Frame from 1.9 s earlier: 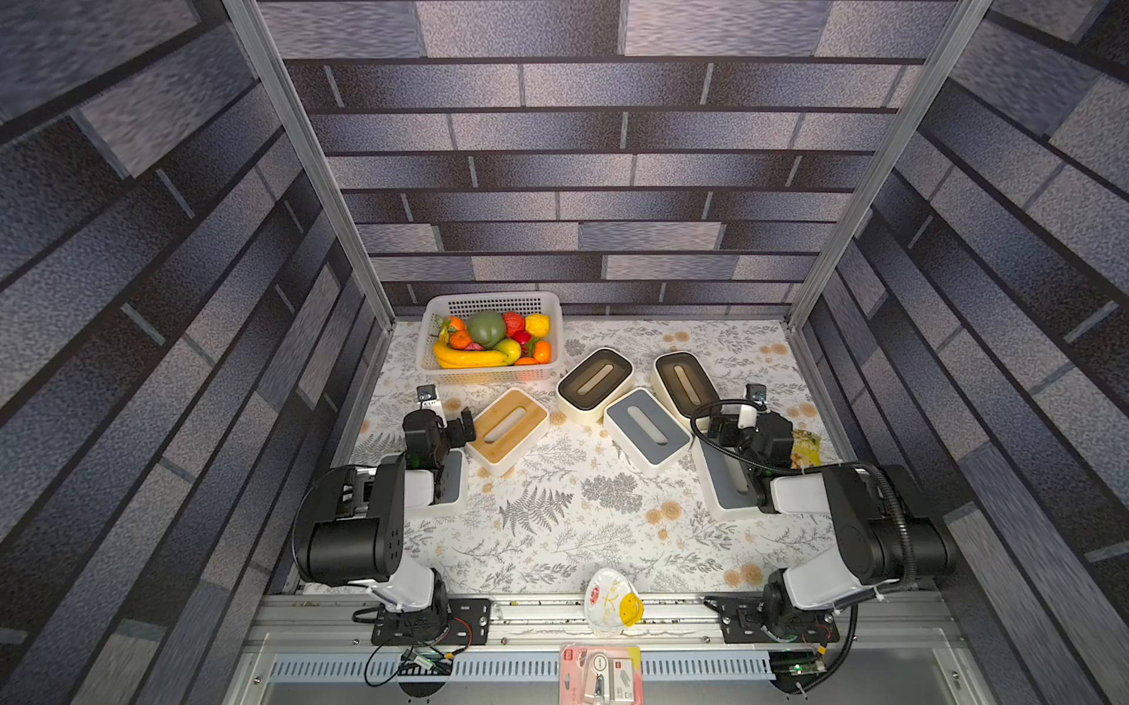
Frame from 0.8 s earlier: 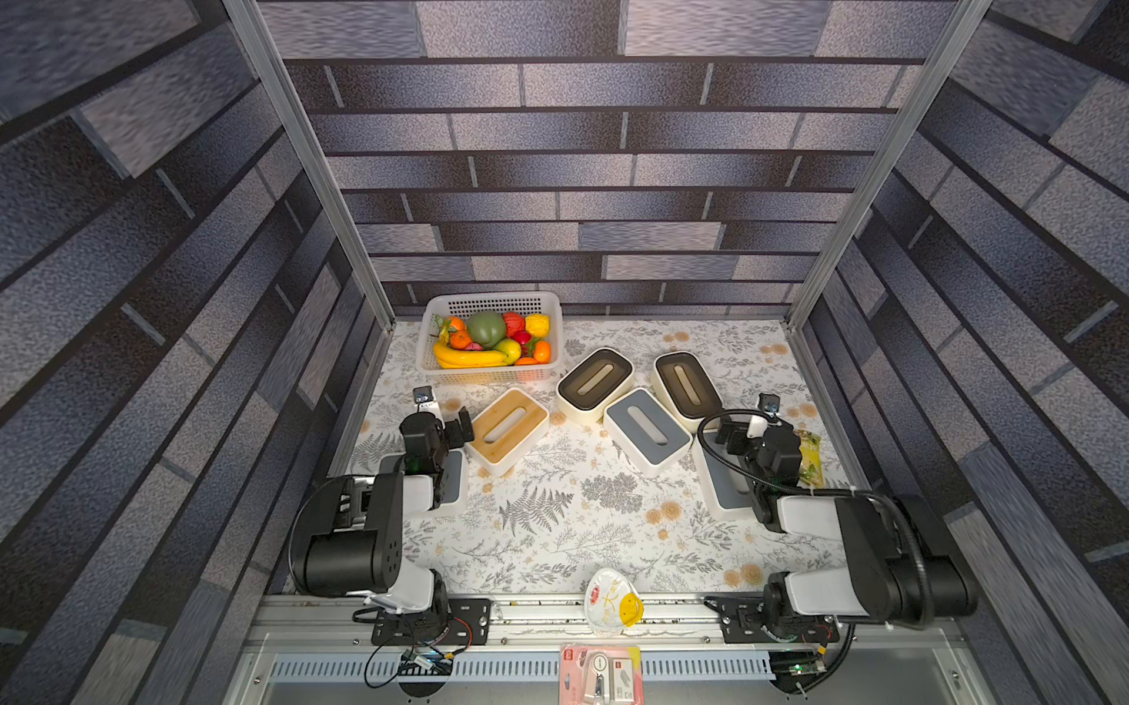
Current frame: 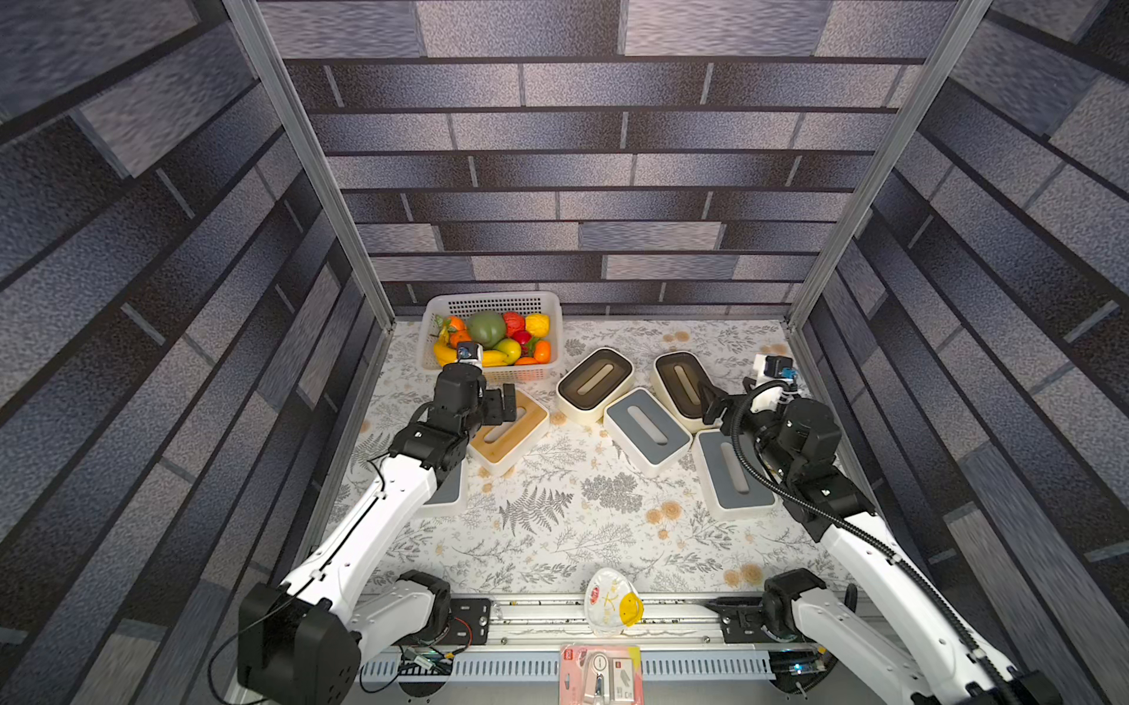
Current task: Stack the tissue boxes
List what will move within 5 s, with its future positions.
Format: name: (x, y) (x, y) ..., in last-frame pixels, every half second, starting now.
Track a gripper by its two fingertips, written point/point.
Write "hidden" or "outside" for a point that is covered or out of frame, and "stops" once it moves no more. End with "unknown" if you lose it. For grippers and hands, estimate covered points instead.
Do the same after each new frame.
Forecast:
robot's left gripper: (461, 389)/(507, 387) (491, 413)/(529, 430) (501, 420)/(529, 437) (502, 421)/(529, 437) (504, 418)/(529, 433) (504, 419)/(530, 434) (506, 422)/(530, 437) (509, 425)/(531, 438) (512, 428)/(531, 440) (514, 429)/(531, 440) (517, 420)/(534, 432)
robot's right gripper: (701, 381)/(743, 379) (611, 449)/(636, 428) (593, 461)/(614, 434) (588, 468)/(609, 440) (588, 468)/(607, 440) (587, 468)/(607, 439) (588, 469)/(607, 440) (588, 470)/(607, 441) (588, 470)/(608, 441) (589, 471)/(609, 441) (594, 465)/(616, 435)

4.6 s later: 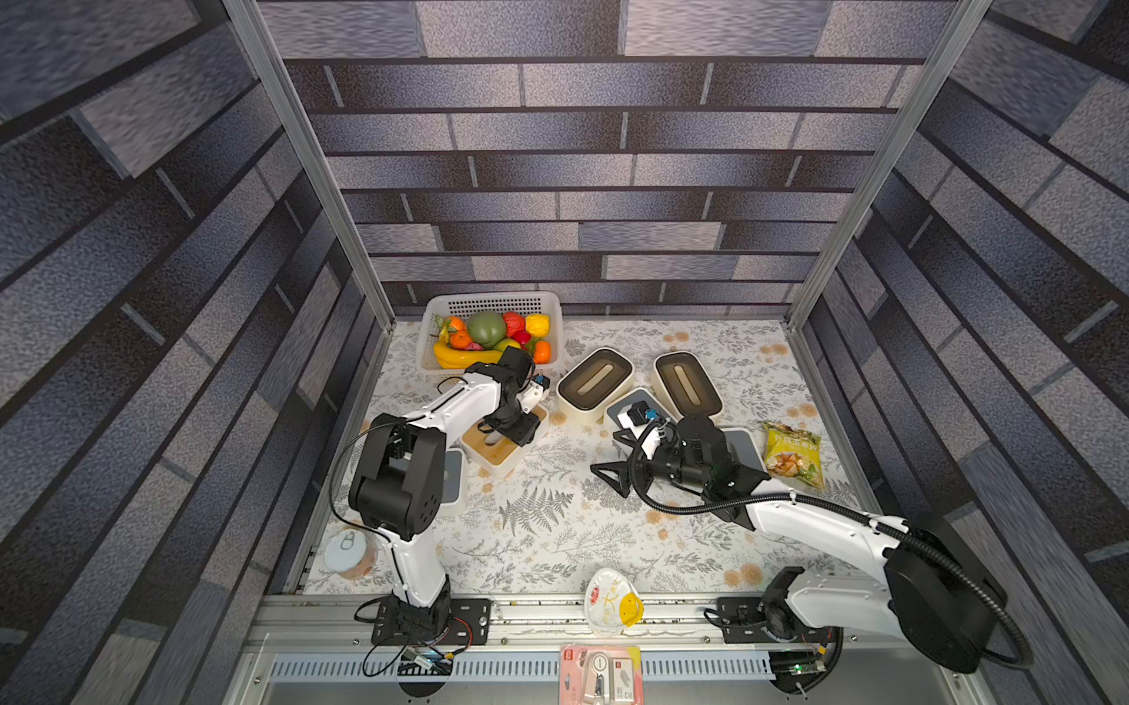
white tissue box with wooden lid: (506, 432) (513, 425) (543, 439) (566, 462) (575, 476) (577, 479) (581, 490) (584, 501) (580, 508) (577, 515) (578, 517)
robot's left gripper: (515, 429)/(531, 440) (520, 417)/(537, 429) (548, 428)/(563, 446) (573, 461)/(582, 485) (581, 484)/(587, 510) (583, 487)/(588, 513) (585, 493)/(590, 519) (590, 507)/(593, 534) (586, 514)/(590, 540) (581, 522)/(585, 549) (583, 525)/(587, 552)
robot's right gripper: (591, 469)/(611, 439) (598, 464)/(621, 435) (649, 486)/(677, 474) (666, 513)/(692, 500) (677, 523)/(702, 509) (679, 523)/(703, 509) (680, 525)/(703, 509) stops

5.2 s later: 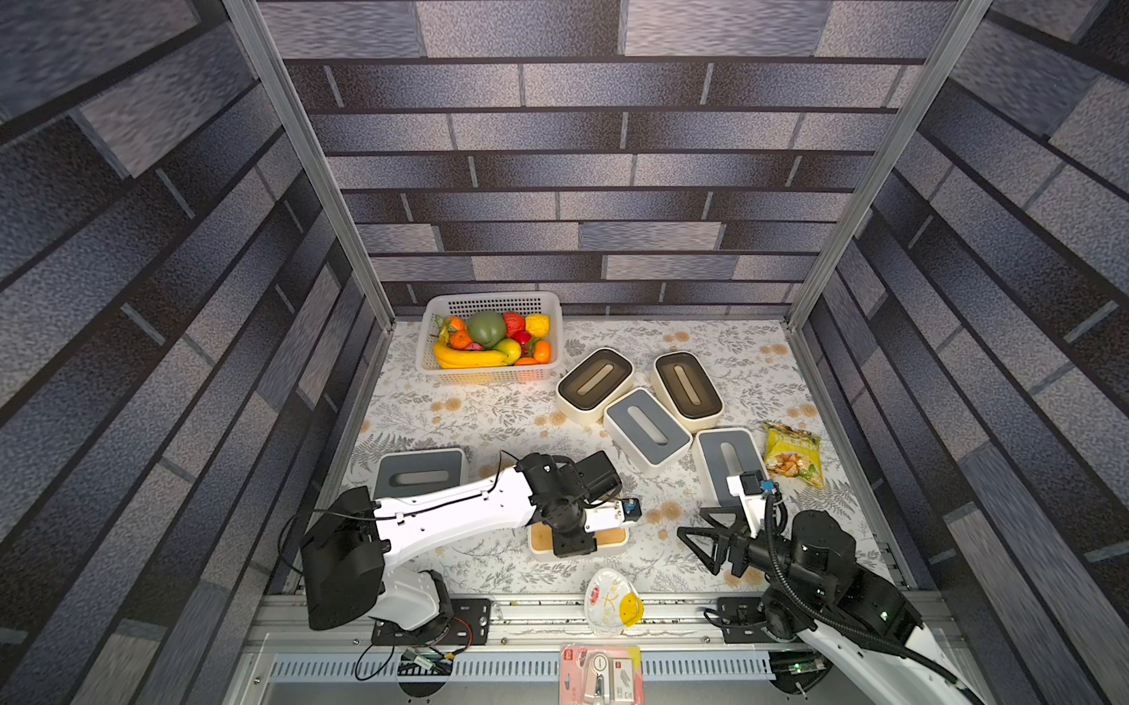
robot's left gripper: (583, 526)/(587, 553) (583, 528)/(587, 554) (583, 528)/(586, 555) (586, 530)/(588, 556) (587, 534)/(590, 560) (590, 537)/(592, 564) (594, 533)/(597, 565) (596, 530)/(599, 565) (596, 525)/(599, 565) (595, 519)/(599, 560) (590, 504)/(596, 547)

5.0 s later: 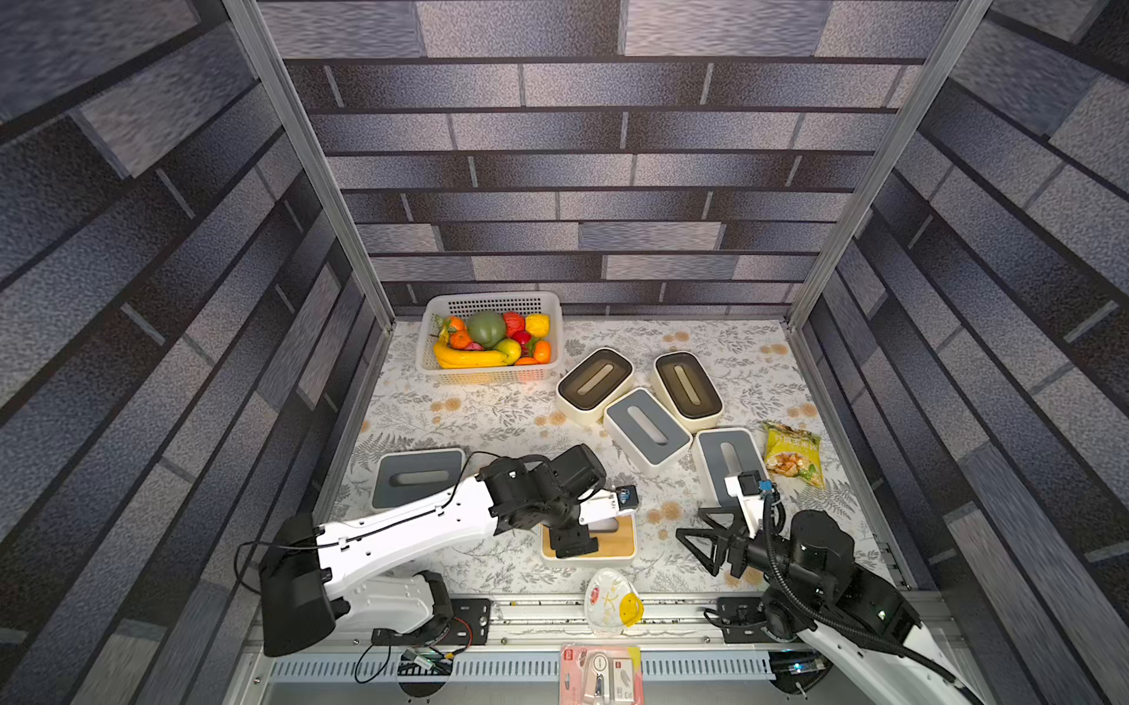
robot's left gripper: (589, 502)/(595, 545) (576, 470)/(591, 525) (577, 476)/(592, 529) (523, 443)/(561, 444) (526, 458)/(563, 443) (529, 454)/(565, 440) (527, 455)/(563, 440) (524, 455)/(561, 440) (523, 456)/(559, 440) (523, 456)/(559, 441) (511, 444)/(546, 427)
robot's right gripper: (676, 534)/(696, 515) (680, 512)/(706, 502) (688, 482)/(723, 473) (649, 446)/(693, 433) (625, 430)/(659, 412) (627, 438)/(652, 423) (624, 442)/(646, 429) stops

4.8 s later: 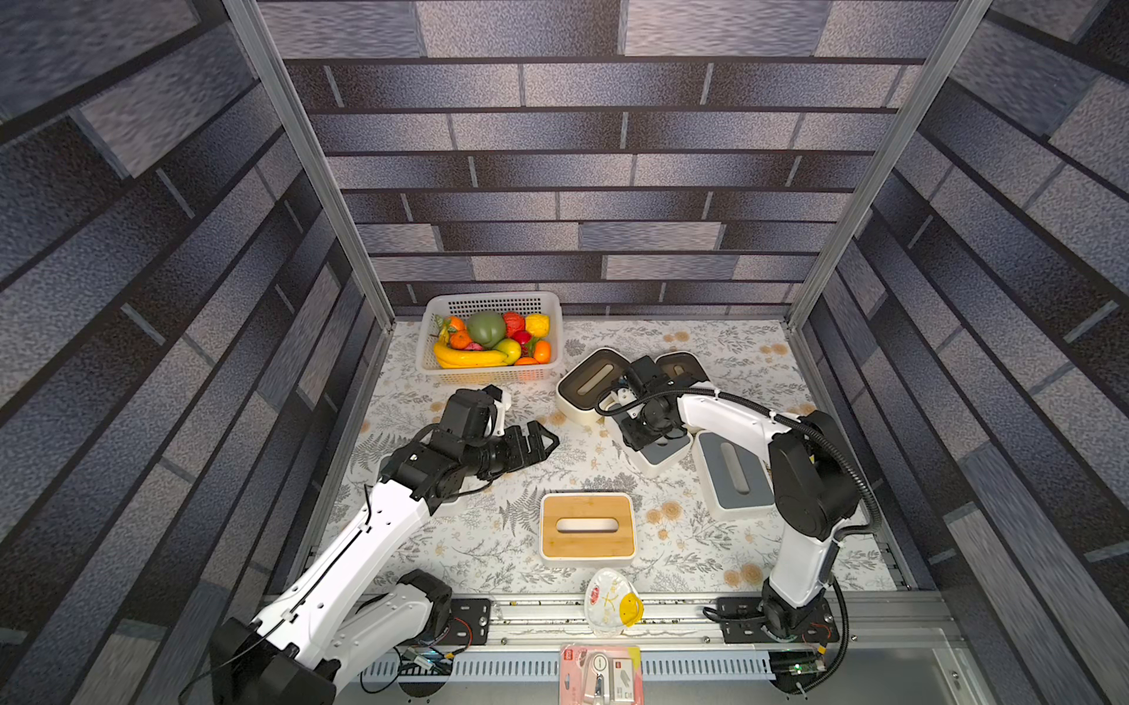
white tissue box with grey lid: (647, 430) (650, 427) (659, 430) (651, 432) (642, 436) (621, 451) (608, 468) (612, 492) (604, 495) (600, 493) (595, 492)
robot's left gripper: (520, 456)/(557, 441) (516, 438)/(547, 421) (511, 444)/(544, 425) (504, 472)/(530, 438) (499, 501)/(524, 468) (502, 523)/(527, 492) (500, 535)/(523, 508) (497, 548)/(518, 522) (500, 548)/(519, 515) (500, 542)/(525, 512) (498, 539)/(526, 512)
robot's right gripper: (627, 442)/(643, 432) (627, 432)/(643, 422) (639, 436)/(656, 427) (636, 437)/(651, 424) (634, 460)/(644, 440) (619, 487)/(625, 463) (607, 499)/(611, 473) (614, 530)/(614, 504) (604, 533)/(604, 507) (596, 525)/(596, 499) (596, 526)/(595, 500)

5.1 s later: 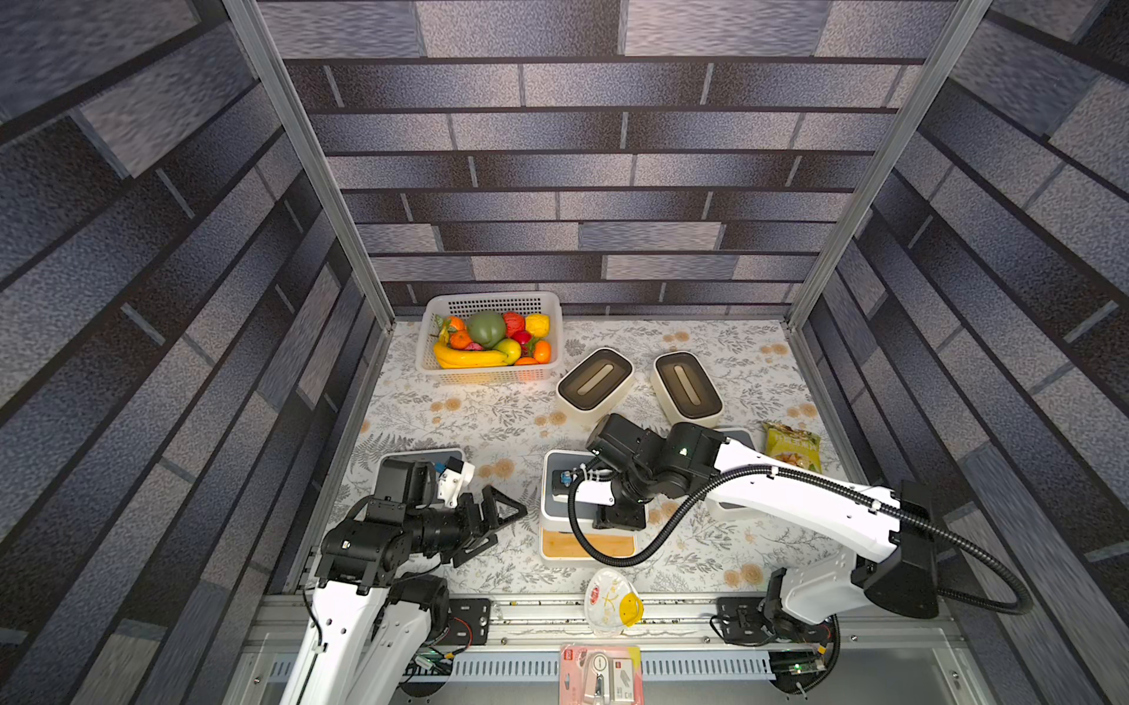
white tissue box with grey lid: (595, 492) (594, 499) (593, 506) (591, 509) (589, 511) stops
robot's right gripper: (596, 526)/(595, 501) (599, 534)/(598, 508) (596, 541)/(594, 515) (595, 543)/(594, 518) (595, 545)/(593, 519) (593, 547)/(591, 521) stops

